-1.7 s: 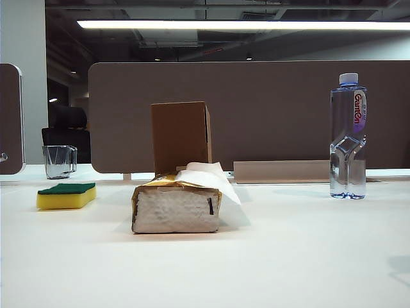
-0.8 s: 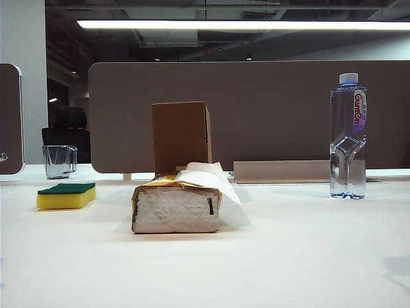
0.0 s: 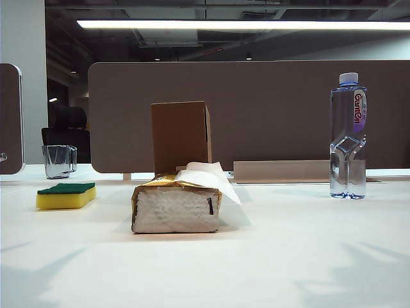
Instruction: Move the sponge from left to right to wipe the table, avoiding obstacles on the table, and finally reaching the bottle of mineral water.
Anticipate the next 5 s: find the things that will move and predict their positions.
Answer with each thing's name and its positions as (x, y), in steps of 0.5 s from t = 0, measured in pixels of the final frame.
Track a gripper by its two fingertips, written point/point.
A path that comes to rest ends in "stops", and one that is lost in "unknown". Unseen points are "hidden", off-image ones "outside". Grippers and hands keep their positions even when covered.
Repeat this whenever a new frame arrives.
robot's left gripper: outside outside outside (16, 55)/(59, 21) (16, 108)/(60, 83) (30, 125)/(69, 100) (37, 163)/(75, 141) (37, 186)/(76, 163) (40, 198)/(78, 176) (41, 199)/(79, 178) (48, 200)/(81, 182)
robot's right gripper: outside outside outside outside outside outside outside outside/(341, 1) stops

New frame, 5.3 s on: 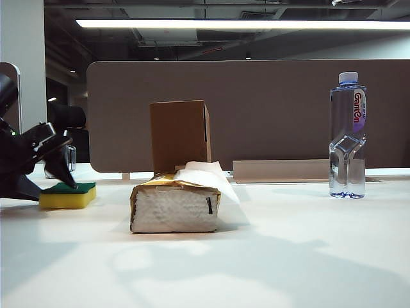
yellow and green sponge: (68, 196) (68, 196) (67, 196) (65, 196) (58, 198) (51, 201) (39, 206) (25, 212) (1, 224) (0, 240) (22, 251)
robot's left gripper: (53, 199)/(79, 185) (61, 198)/(71, 193) (63, 196)/(65, 195) (60, 200)/(62, 199) (54, 202)/(56, 201) (48, 205)/(50, 204) (36, 213)/(38, 212) (23, 219)/(25, 218) outside outside outside

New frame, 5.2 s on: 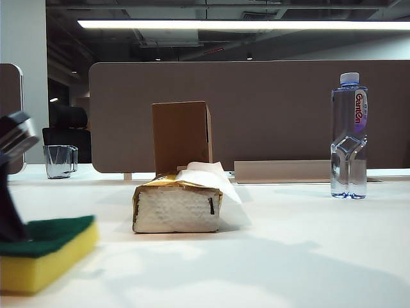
yellow and green sponge: (33, 254) (79, 254) (122, 252) (151, 252) (166, 253) (170, 255) stops
robot's left gripper: (17, 254)/(20, 252) (69, 260)/(73, 258) (115, 257)/(119, 254) (153, 256)/(157, 253) (145, 263)/(163, 249) (141, 262)/(171, 236) (104, 245)/(134, 220) (85, 180)/(113, 154) (47, 113)/(77, 70) outside/(30, 30) outside

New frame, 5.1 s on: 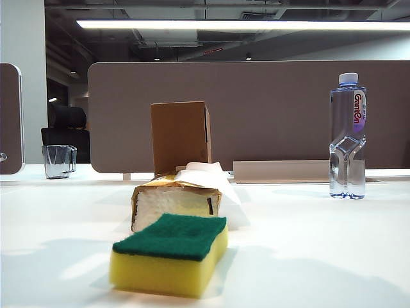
yellow and green sponge: (170, 255) (170, 255) (170, 255) (170, 255) (170, 255) (170, 255) (163, 255) (146, 257) (155, 254) (168, 249) (172, 248)
robot's right gripper: outside outside/(376, 42) (280, 51)/(316, 114) (225, 105)/(266, 160) (200, 165)/(244, 214) (178, 220)/(226, 261) (172, 219)/(218, 257) (152, 230)/(195, 265) (181, 252)/(197, 263) (190, 259)/(192, 260) (192, 261)/(194, 262)

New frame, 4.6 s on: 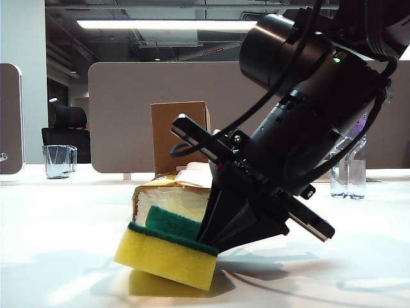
yellow and green sponge: (168, 249) (173, 248) (223, 243) (283, 240) (356, 239) (398, 241) hidden hidden hidden hidden (405, 208)
robot's right gripper: (190, 259)/(192, 260) (192, 260)/(194, 262) (236, 255)/(238, 256) (293, 258)/(295, 259) (365, 255)/(368, 256) outside outside outside outside outside outside

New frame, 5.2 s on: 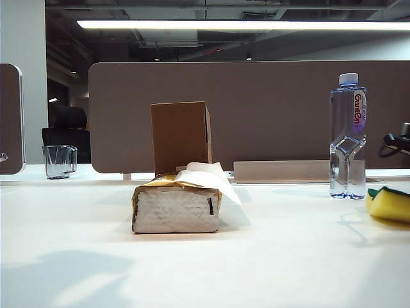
yellow and green sponge: (400, 206) (388, 201) (383, 199) (381, 199) (380, 199) (378, 198) (378, 190) (377, 184) (376, 184) (373, 151) (372, 144)
robot's right gripper: outside (396, 220)/(397, 221) (389, 214)/(391, 215) (385, 212)/(393, 215) (382, 209)/(395, 214) (379, 203)/(403, 212) (376, 196)/(401, 206) (374, 176)/(398, 187) (372, 175)/(396, 187) (372, 142)/(395, 154) (372, 128)/(395, 140)

